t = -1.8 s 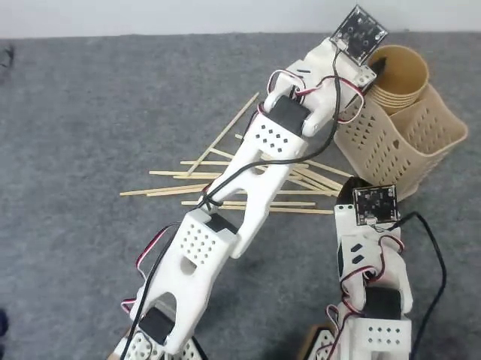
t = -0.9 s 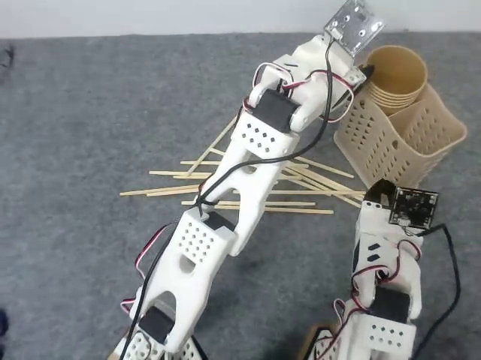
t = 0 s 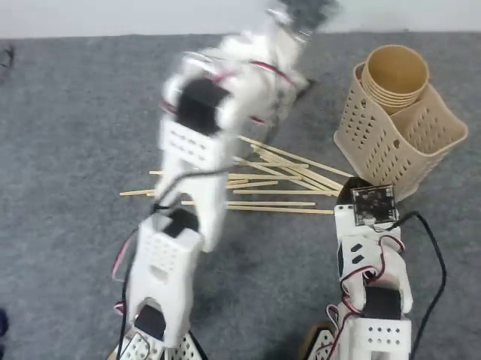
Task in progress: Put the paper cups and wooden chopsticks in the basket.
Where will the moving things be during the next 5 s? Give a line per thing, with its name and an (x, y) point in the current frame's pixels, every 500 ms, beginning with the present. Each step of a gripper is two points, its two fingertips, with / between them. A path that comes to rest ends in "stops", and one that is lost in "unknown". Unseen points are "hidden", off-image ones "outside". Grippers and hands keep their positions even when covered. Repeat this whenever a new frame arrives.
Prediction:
wooden chopstick: (299, 193) (299, 193) (299, 193) (299, 193) (299, 193) (299, 193) (299, 194) (298, 195) (296, 209) (295, 209) (318, 177)
left gripper: (311, 79)/(315, 83) (239, 137)/(243, 142) (186, 169)/(191, 171) (169, 184)/(174, 185) (174, 188)/(179, 188) (173, 188)/(179, 188) (169, 186)/(175, 186) (165, 184)/(171, 184) stops
right gripper: (353, 177)/(358, 177) (352, 177)/(358, 177) (330, 185)/(336, 184) (307, 185)/(315, 180) (284, 179)/(294, 169) (276, 184)/(286, 170) (277, 195)/(286, 177) (278, 205)/(286, 185) (277, 210)/(281, 203) (278, 209)/(280, 204) (304, 177)/(307, 173)

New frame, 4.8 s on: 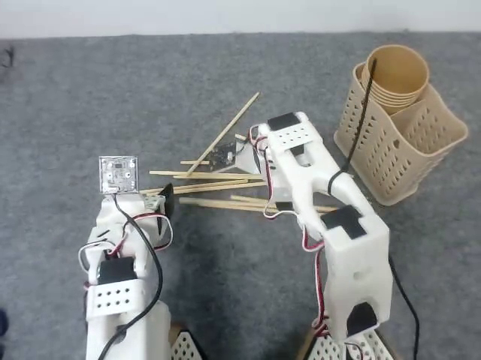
wooden chopstick: (296, 205) (350, 135) (398, 79) (426, 76) (441, 85) (437, 112) (434, 138) (433, 143) stops
right gripper: (280, 205)/(282, 201) (341, 135)/(344, 132) (395, 78)/(400, 77) (422, 79)/(428, 79) (416, 96)/(423, 94) (358, 136)/(367, 126) (301, 176)/(311, 158) (275, 198)/(284, 177) (258, 209)/(267, 190) (257, 211)/(264, 197) (259, 210)/(262, 205)

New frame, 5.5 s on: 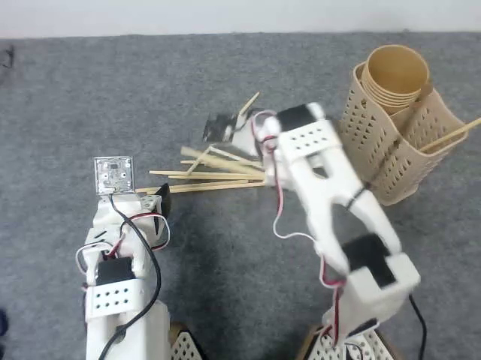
wooden chopstick: (249, 169) (357, 66) (383, 92) (408, 119) (413, 124) stops
wooden chopstick: (269, 175) (368, 81) hidden hidden (438, 149) stops
wooden chopstick: (214, 175) (214, 175) (214, 175) (214, 175) (214, 175) (214, 175) (214, 175) (214, 175) (219, 175) (224, 175) (224, 173)
wooden chopstick: (233, 178) (233, 178) (233, 178) (233, 178) (233, 178) (233, 178) (233, 178) (233, 178) (228, 180) (221, 184) (222, 180)
wooden chopstick: (213, 188) (213, 188) (213, 188) (213, 188) (213, 188) (213, 188) (213, 188) (213, 188) (223, 187) (237, 186) (239, 184)
left gripper: (162, 184)/(168, 182) (162, 184)/(168, 182) (162, 184)/(168, 182) (162, 184)/(168, 182) (165, 184)/(170, 183) (152, 185)/(158, 183) (143, 185)/(148, 183) stops
right gripper: (264, 177)/(266, 173) (361, 75)/(365, 73) (401, 84)/(415, 85) (441, 93)/(465, 98) (391, 100)/(420, 100) (287, 140)/(310, 128) (240, 174)/(254, 156) (228, 190)/(239, 170) (228, 190)/(237, 173) (232, 184)/(238, 174) (234, 182)/(238, 174)

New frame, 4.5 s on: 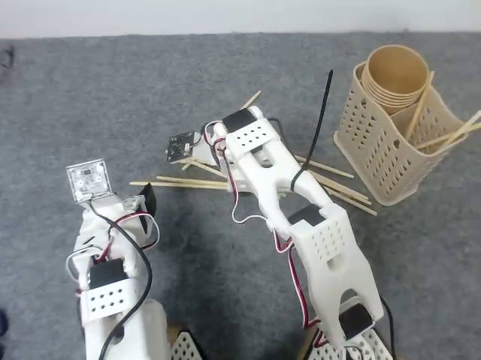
wooden chopstick: (224, 175) (224, 173) (224, 173) (219, 168) (239, 111) (339, 69) (413, 70) (426, 86) (426, 98) (420, 102) (398, 91)
wooden chopstick: (221, 184) (222, 180) (223, 179) (220, 173) (239, 114) (339, 71) (413, 73) (417, 91) (408, 99) (408, 100) (398, 118)
right gripper: (232, 184)/(238, 174) (234, 182)/(238, 174) (235, 182)/(238, 176) (234, 174)/(237, 168) (264, 123)/(267, 118) (352, 85)/(356, 83) (413, 93)/(418, 93) (418, 105)/(431, 106) (415, 108)/(434, 109) (415, 107)/(429, 107) (399, 116)/(407, 116)

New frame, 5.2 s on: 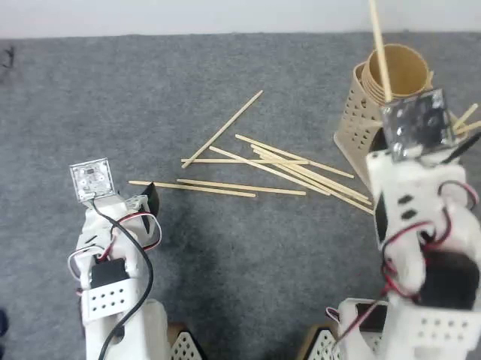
wooden chopstick: (386, 84) (326, 111) (394, 84) (431, 77) (452, 80) (455, 80) (452, 79) (447, 76) (429, 127) (425, 139) (425, 139)
wooden chopstick: (391, 130) (368, 221) (356, 243) (351, 251) stops
right gripper: (389, 124)/(395, 124) (340, 150)/(346, 148) (393, 121)/(400, 121) (420, 114)/(427, 115) (437, 115)/(444, 116) (441, 112)/(448, 113) (439, 111)/(448, 112) (435, 108)/(445, 109) (432, 107)/(456, 109) (430, 94)/(460, 97) (343, 168)/(371, 164)

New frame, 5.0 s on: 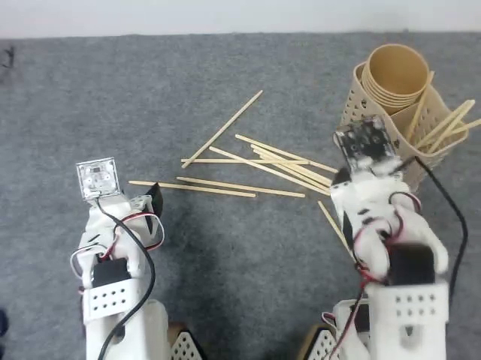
wooden chopstick: (425, 139) (425, 139) (425, 139) (425, 139) (425, 139) (425, 139) (425, 139) (421, 133) (417, 127) (415, 124) (415, 124)
wooden chopstick: (351, 251) (351, 251) (351, 251) (351, 251) (368, 212) (385, 174) (402, 135) hidden hidden hidden hidden
right gripper: (343, 168)/(371, 164) (335, 209)/(359, 200) (334, 236)/(356, 224) (334, 234)/(344, 227) (353, 196)/(362, 190) (373, 157)/(380, 154) (392, 119)/(398, 117) (418, 99)/(431, 101) (443, 80)/(463, 86) (410, 100)/(430, 101) (338, 145)/(353, 136)

